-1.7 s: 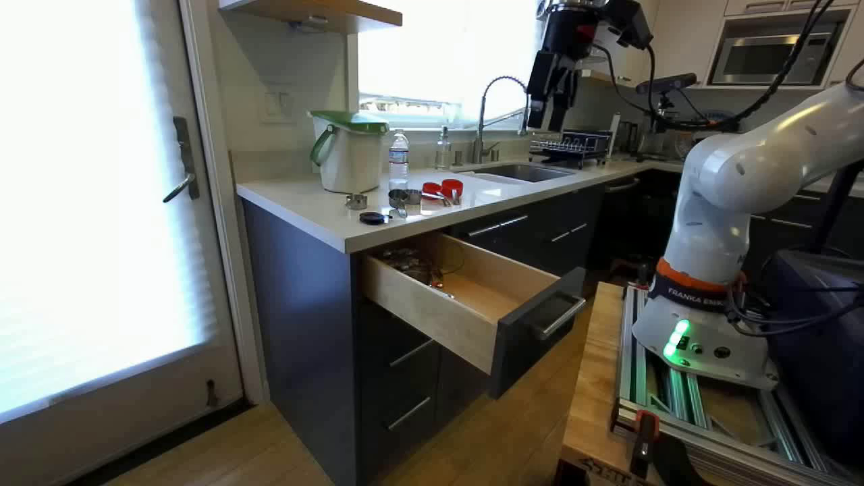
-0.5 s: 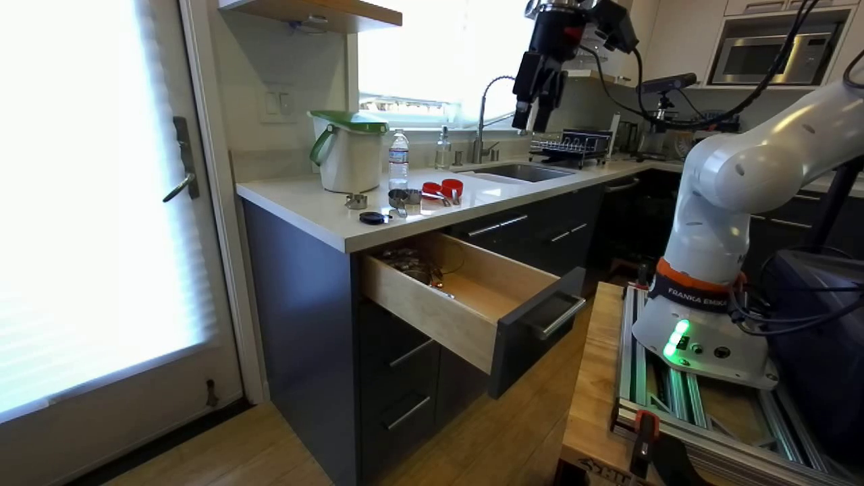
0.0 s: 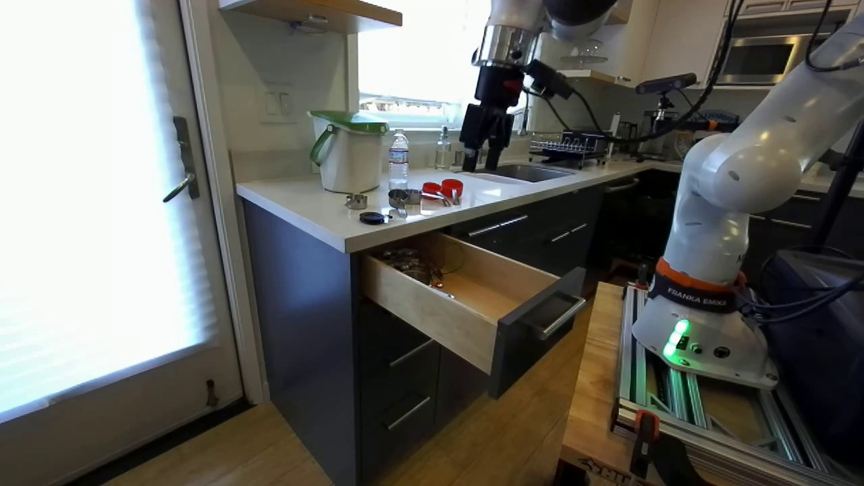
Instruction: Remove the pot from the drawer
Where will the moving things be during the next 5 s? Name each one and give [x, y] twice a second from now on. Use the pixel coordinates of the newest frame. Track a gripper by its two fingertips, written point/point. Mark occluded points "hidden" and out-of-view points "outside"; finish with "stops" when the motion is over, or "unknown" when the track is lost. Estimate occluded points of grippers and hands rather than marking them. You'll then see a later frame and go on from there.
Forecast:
small steel pot: [420, 281] [420, 281] [420, 281] [420, 281] [420, 281] [420, 281] [420, 281] [420, 281] [421, 279] [436, 268] [458, 231]
gripper: [489, 170]/[469, 172] [478, 207]/[461, 214] [471, 235]/[455, 246] [469, 253]/[452, 266] [468, 269]/[448, 283] [457, 276]/[436, 290] [450, 281]/[431, 294] [443, 293]/[436, 298] [434, 289]/[430, 292] [461, 277]/[457, 280] [484, 236]/[480, 238]

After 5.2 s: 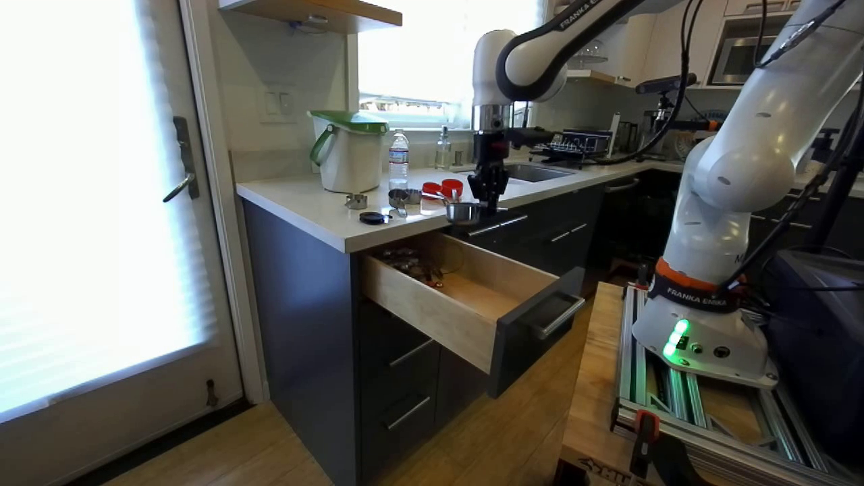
small steel pot: [466, 212] [467, 210] [467, 203] [478, 174] [478, 176] [479, 178] [479, 181] stops
gripper: [491, 215]/[486, 217] [492, 213]/[488, 215] [490, 207]/[485, 208] [494, 179]/[488, 179] [485, 179]/[480, 179] [484, 181]/[478, 180] [488, 187]/[482, 187] [487, 189]/[481, 189] [486, 191]/[480, 191] [491, 187]/[472, 187] [498, 177]/[473, 176]

